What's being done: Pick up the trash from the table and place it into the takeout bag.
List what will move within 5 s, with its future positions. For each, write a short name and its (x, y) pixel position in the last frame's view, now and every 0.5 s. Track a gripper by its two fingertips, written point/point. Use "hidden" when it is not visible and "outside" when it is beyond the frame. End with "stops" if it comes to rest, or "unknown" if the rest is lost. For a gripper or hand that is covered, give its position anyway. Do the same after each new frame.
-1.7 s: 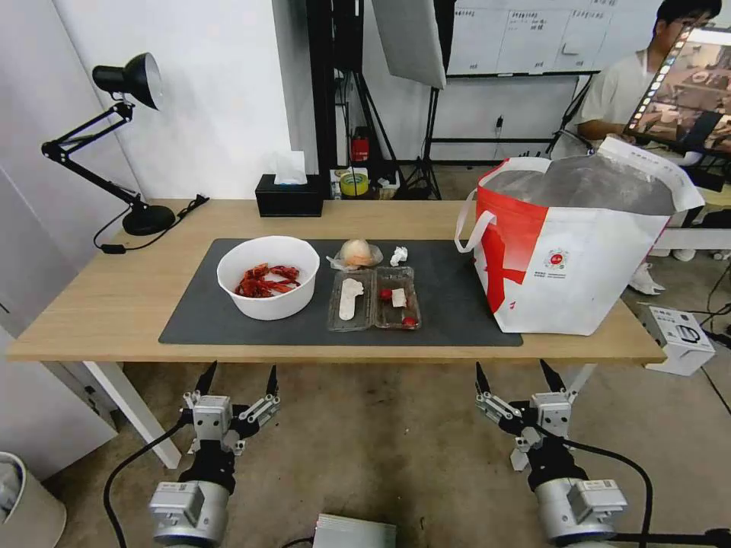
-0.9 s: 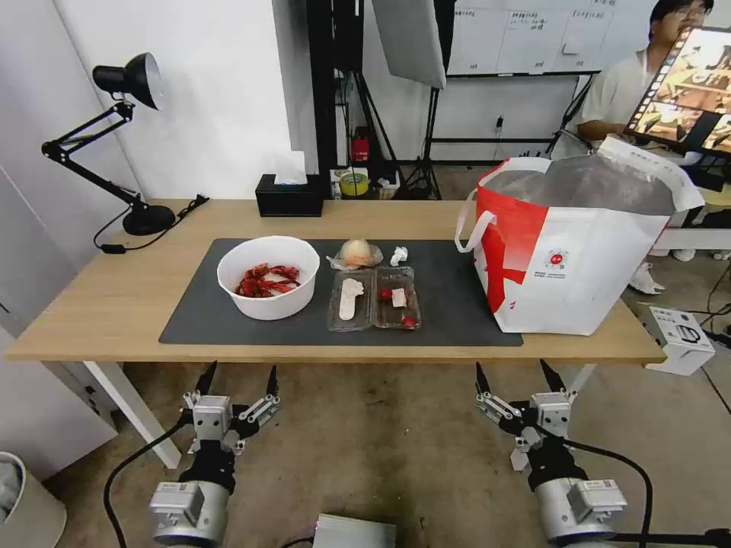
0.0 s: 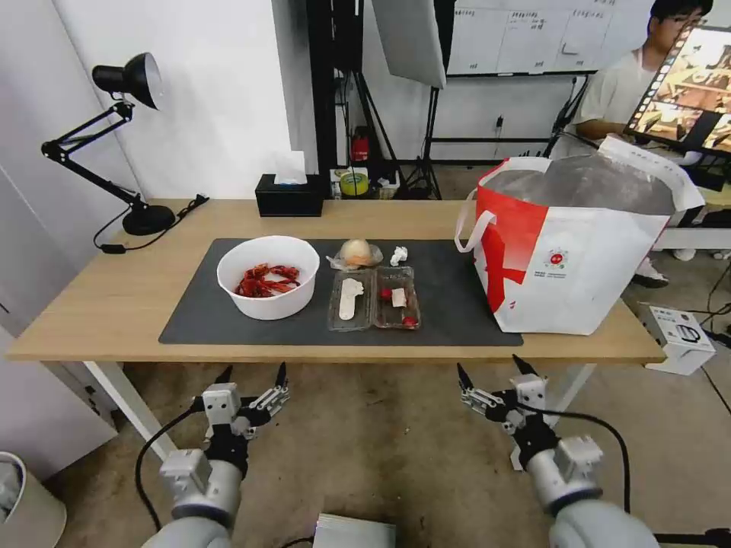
robot's left gripper: (228, 369)/(284, 364) (271, 388)/(318, 379) (282, 379)/(327, 369) (289, 376)/(332, 364) (334, 356)/(363, 331) (338, 347)/(364, 318) (343, 336)/(369, 307) (351, 336)/(378, 307) stops
robot's right gripper: (514, 358)/(460, 367) (499, 354)/(456, 370) (497, 351)/(454, 368) (495, 351)/(452, 367) (496, 348)/(454, 365) (493, 337)/(450, 354) (493, 326)/(448, 342) (497, 327)/(452, 343) (499, 329)/(454, 345) stops

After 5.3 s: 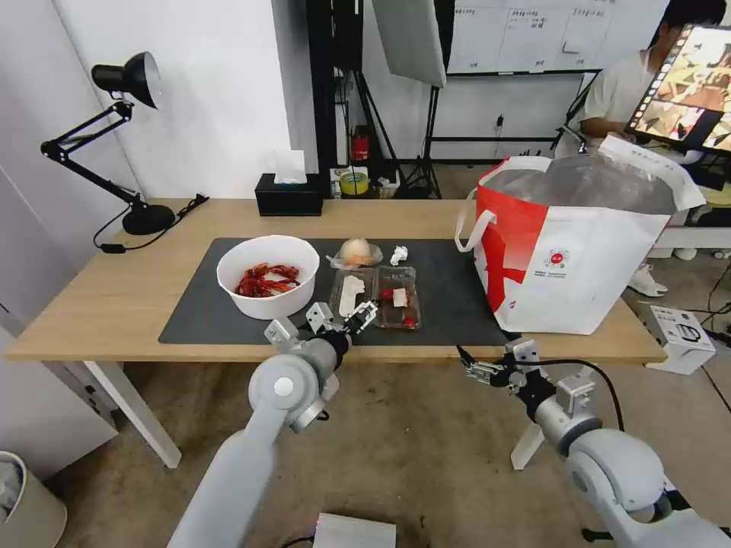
clear plastic clamshell box: (375, 298) (375, 296) (378, 293) (381, 292) (385, 291) (392, 291) (396, 293) stops
robot's left gripper: (352, 330)/(379, 300) (350, 324)/(377, 293) (351, 315)/(378, 285) (352, 310)/(380, 280) (355, 304)/(383, 274) (363, 298)/(392, 268) (373, 299)/(403, 270) (377, 282)/(413, 260) (391, 276)/(420, 267) (403, 282)/(410, 284) (390, 292)/(390, 292)
robot's right gripper: (504, 333)/(459, 348) (503, 334)/(458, 350) (502, 334)/(457, 350) (502, 335)/(457, 350) (504, 335)/(459, 351) (506, 333)/(459, 349) (508, 334)/(461, 350) (512, 330)/(464, 345) (521, 333)/(473, 345) (517, 326)/(469, 338) (518, 306)/(474, 307)

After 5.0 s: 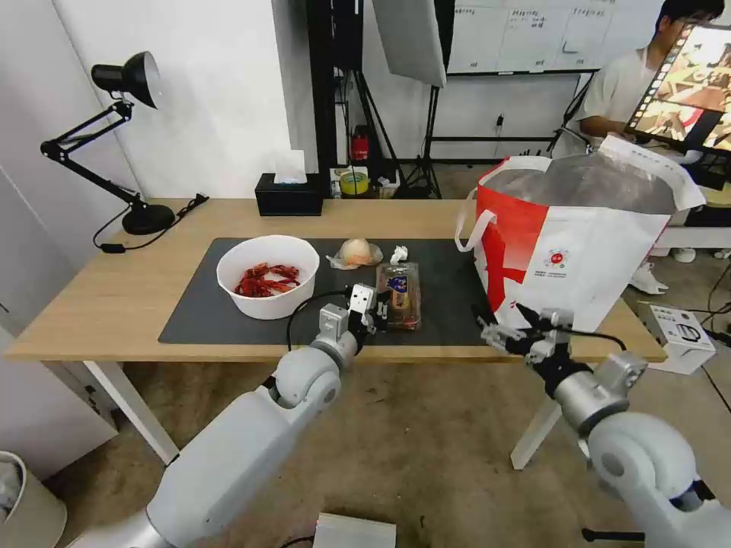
robot's left gripper: (390, 292)/(390, 292) (396, 299)/(396, 299) (393, 300)/(393, 300) (399, 304)/(399, 304) (396, 293)/(396, 293) (388, 305)/(388, 305) (388, 303)/(388, 303) (386, 311)/(386, 311) stops
robot's right gripper: (518, 306)/(474, 307) (509, 300)/(473, 289) (471, 290)/(444, 270) (448, 291)/(423, 269) (448, 290)/(421, 269) (437, 287)/(409, 265) (433, 287)/(403, 266) (421, 290)/(391, 269) (419, 290)/(389, 269) (410, 293)/(380, 273) (409, 292)/(378, 273)

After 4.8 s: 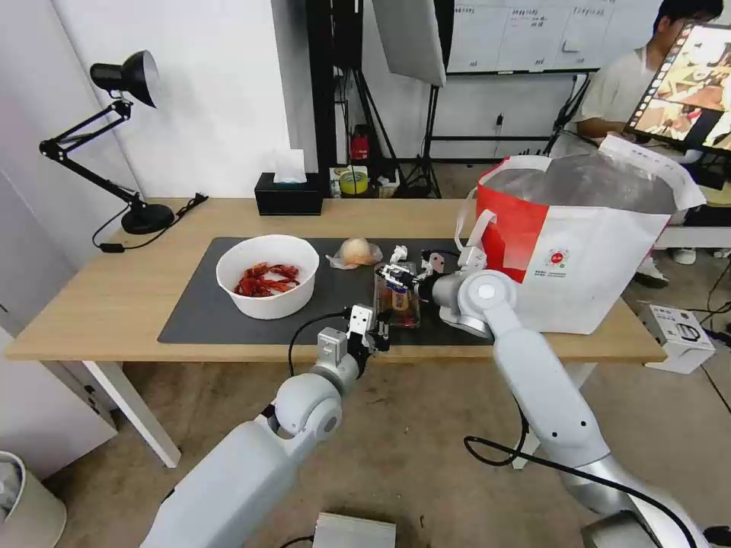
clear plastic clamshell box: (396, 296) (395, 296) (395, 297) (396, 294) (399, 276) (416, 226) (477, 166) (574, 129) (585, 156) hidden hidden
robot's left gripper: (391, 310)/(392, 311) (387, 309)/(388, 309) (389, 310)/(389, 310) (375, 304)/(376, 304) (335, 310)/(335, 310) (315, 318)/(328, 320) (294, 315)/(332, 319) (288, 313)/(335, 318) stops
robot's right gripper: (409, 291)/(377, 272) (409, 299)/(385, 283) (405, 299)/(398, 295) (402, 295)/(402, 295) (405, 274)/(404, 274) (418, 220)/(418, 220) (487, 149)/(487, 149) (599, 106)/(599, 106) (605, 144)/(605, 144) (583, 161)/(583, 161) (581, 173)/(576, 171)

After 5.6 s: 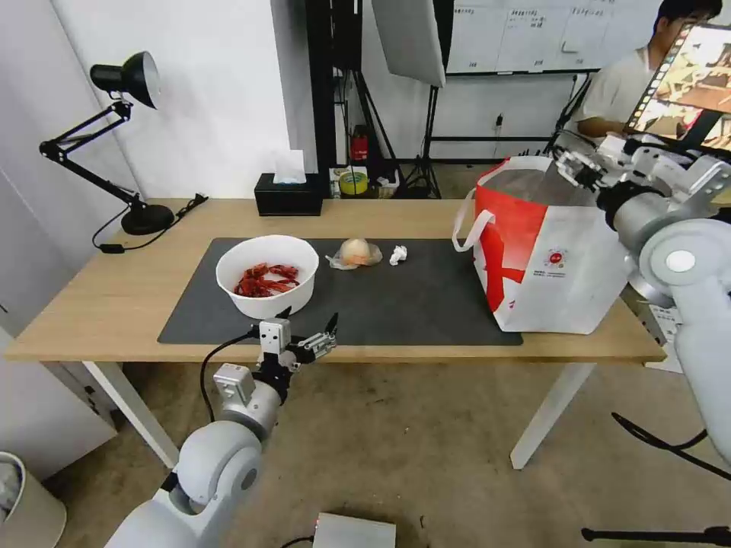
robot's left gripper: (289, 309)/(337, 315) (279, 305)/(328, 310) (277, 307)/(325, 314) (277, 312)/(325, 318) (269, 312)/(317, 318) (263, 319)/(311, 326) (258, 322)/(306, 330) (257, 324)/(305, 331) (260, 327)/(308, 334) stops
robot's right gripper: (586, 162)/(554, 146) (514, 182)/(473, 184) (492, 225)/(451, 242) (484, 256)/(444, 274) (482, 300)/(442, 313) (480, 315)/(440, 326) (482, 322)/(441, 332) (479, 323)/(438, 333) (467, 280)/(427, 286) (440, 249)/(401, 251) (430, 252)/(392, 251)

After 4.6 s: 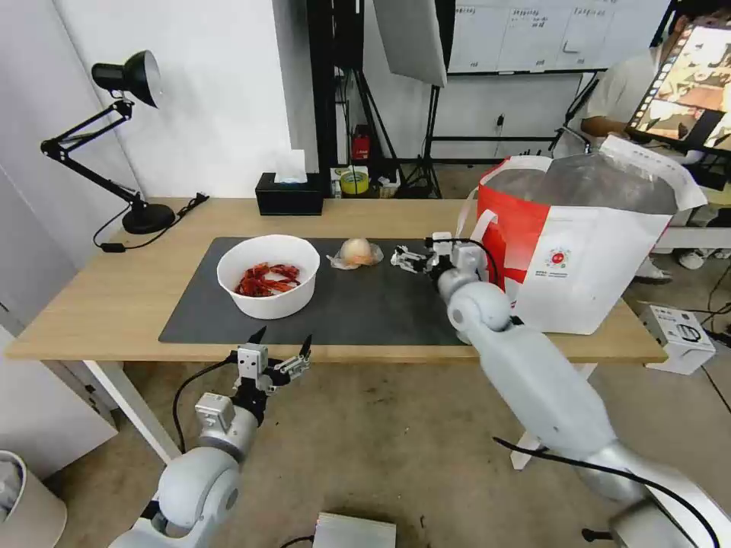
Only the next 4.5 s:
crumpled white tissue: (399, 255) (399, 255) (399, 255) (399, 255) (399, 255) (399, 255) (400, 254) (407, 253) (444, 208) (487, 152)
robot's right gripper: (437, 247)/(398, 249) (428, 252)/(391, 251) (418, 249)/(382, 249) (421, 243)/(384, 245) (419, 248)/(383, 251) (425, 249)/(389, 252) (422, 250)/(395, 252) (412, 251)/(409, 251) (410, 251)/(410, 251) (484, 154)/(484, 154)

